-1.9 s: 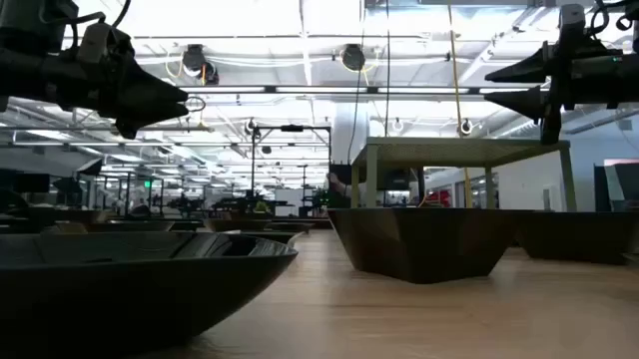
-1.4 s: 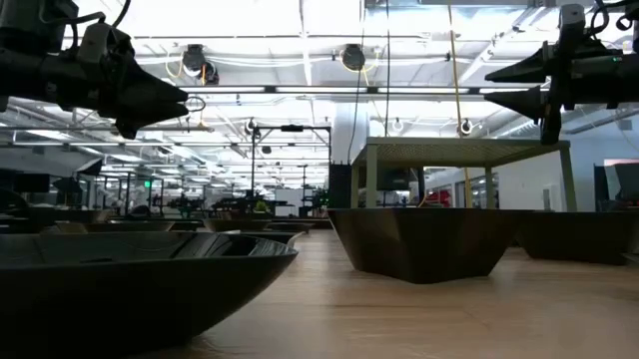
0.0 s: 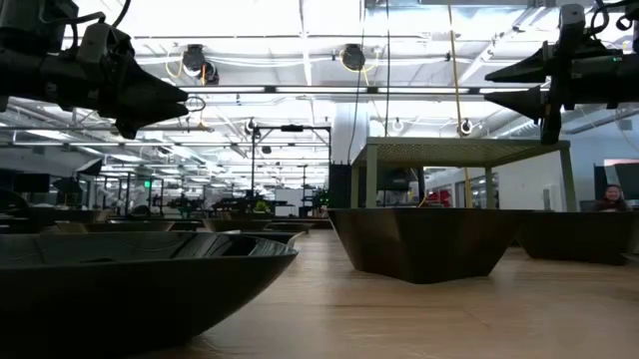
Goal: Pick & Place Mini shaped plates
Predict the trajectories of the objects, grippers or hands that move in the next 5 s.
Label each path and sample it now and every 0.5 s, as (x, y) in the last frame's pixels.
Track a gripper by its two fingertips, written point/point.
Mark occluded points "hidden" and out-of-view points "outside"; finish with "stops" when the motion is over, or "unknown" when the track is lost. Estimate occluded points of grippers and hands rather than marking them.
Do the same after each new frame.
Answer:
mini black teardrop plate: hidden hidden hidden hidden hidden hidden hidden hidden hidden (486, 181) (454, 80)
robot's right gripper: (486, 84)/(486, 100) (486, 84)/(486, 100) (486, 80)/(486, 96) (487, 75)/(486, 92) (479, 57)/(478, 72) (484, 71)/(476, 86) (544, 171)/(523, 175) (540, 227)/(516, 222) (537, 244)/(530, 242) (503, 159)/(503, 159) (462, 89)/(462, 89)

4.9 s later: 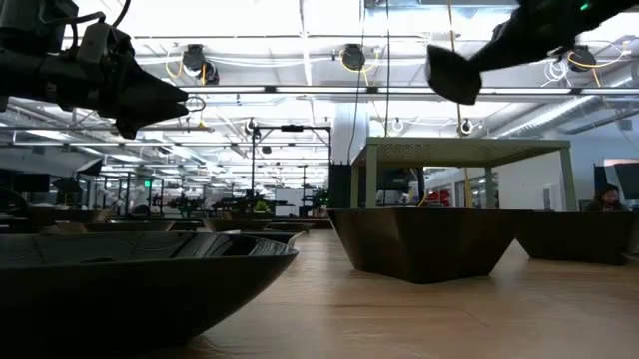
mini black teardrop plate: (452, 75) (460, 101) (467, 127) (471, 143) hidden hidden hidden hidden hidden hidden hidden
robot's right gripper: (459, 73)/(459, 73) (476, 138)/(476, 138) (466, 141)/(466, 141) (467, 146)/(469, 145) (473, 117)/(481, 119) (530, 86)/(533, 98) (617, 162)/(615, 172) (582, 206)/(577, 208) (618, 249)/(615, 242) (637, 233)/(637, 233) (561, 114)/(561, 114)

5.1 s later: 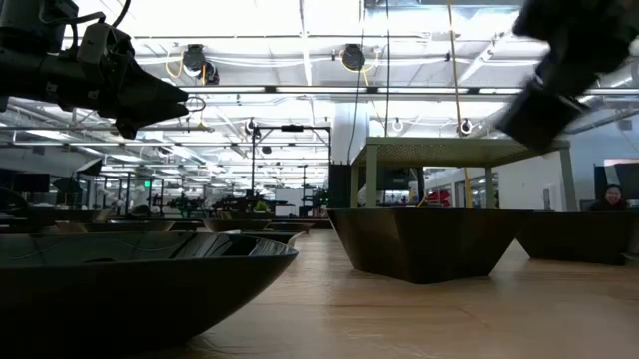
mini black square plate: (539, 116) (437, 83) (439, 130) hidden hidden hidden hidden hidden hidden hidden hidden
robot's left gripper: (190, 108)/(188, 95) (190, 109)/(188, 95) (190, 109)/(188, 95) (190, 109)/(188, 95) (190, 109)/(188, 95) (190, 109)/(188, 95) (190, 113)/(191, 102) (192, 89)/(192, 72) (193, 85)/(191, 65) (191, 77)/(185, 53) (191, 76)/(185, 51)
robot's right gripper: (531, 84)/(531, 84) (433, 78)/(433, 78) (435, 129)/(435, 129) (433, 137)/(433, 137) (435, 138)/(434, 137) (436, 93)/(438, 93) (442, 21)/(445, 26) (408, 23)/(409, 33) (434, 102)/(425, 107) (403, 202)/(391, 194) (400, 238)/(387, 230)

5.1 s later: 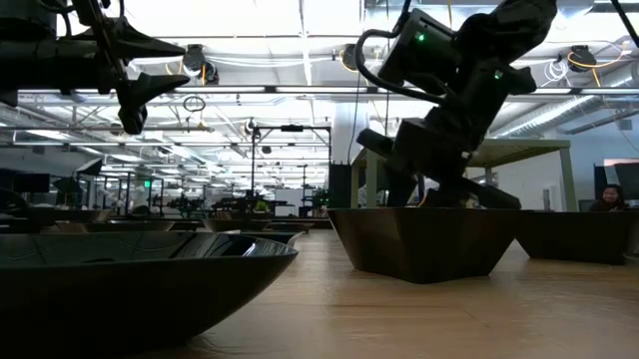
mini black shell-shaped plate: hidden hidden (396, 76) (449, 41) (460, 81) (472, 122) (466, 134) (462, 136) (462, 136) (462, 136) (467, 132)
robot's left gripper: (191, 76)/(185, 51) (191, 76)/(185, 50) (191, 75)/(185, 50) (192, 79)/(189, 55) (192, 85)/(191, 63) stops
robot's right gripper: (400, 239)/(387, 230) (395, 217)/(395, 217) (388, 24)/(388, 24) (449, 34)/(449, 34) (456, 98)/(456, 98) (463, 125)/(463, 125) (452, 128)/(456, 127) (449, 119)/(459, 117) (451, 130)/(460, 128) (456, 131)/(460, 130) (458, 125)/(458, 125)

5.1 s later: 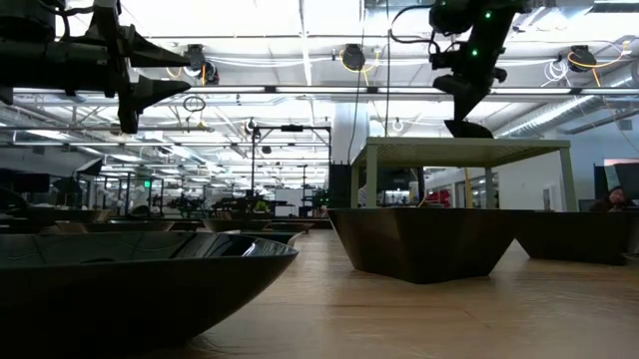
mini black shell-shaped plate: (468, 132) (486, 132) hidden hidden hidden hidden hidden hidden hidden hidden hidden
mini black rounded plate: hidden hidden hidden hidden hidden hidden hidden hidden (295, 128) (342, 14) (340, 0)
robot's left gripper: (192, 83)/(191, 61) (192, 85)/(192, 64) (192, 85)/(192, 65) (193, 80)/(192, 59) (216, 97)/(221, 84) (238, 168)/(232, 167) (224, 222)/(209, 233) (225, 233)/(224, 233) (301, 109)/(301, 109) outside outside
robot's right gripper: (460, 122)/(460, 122) (474, 122)/(474, 122) (469, 122)/(473, 119) (447, 86)/(453, 84) (444, 80)/(449, 79) (444, 80)/(449, 79) (444, 80)/(449, 79) (444, 80)/(449, 79) (412, 58)/(413, 60) outside outside

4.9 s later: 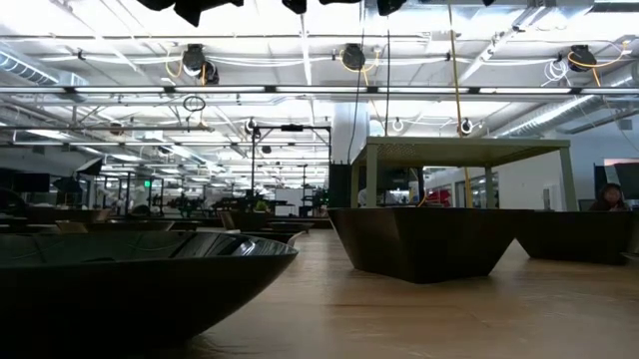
mini black rounded plate: (340, 0) (340, 0) hidden hidden (379, 37) (465, 104) (475, 123) (479, 129) hidden hidden hidden
robot's left gripper: outside outside outside outside (307, 36)/(324, 20) (300, 42)/(319, 27) (299, 44)/(317, 29) (299, 44)/(317, 29) (300, 51)/(318, 35) (280, 121)/(298, 107) (280, 164)/(283, 168)
robot's right gripper: outside outside outside outside (379, 11)/(379, 11) (472, 106)/(472, 106) (471, 125)/(471, 125) (473, 131)/(474, 130) (467, 127)/(472, 124) (457, 92)/(463, 92) (447, 80)/(453, 80)

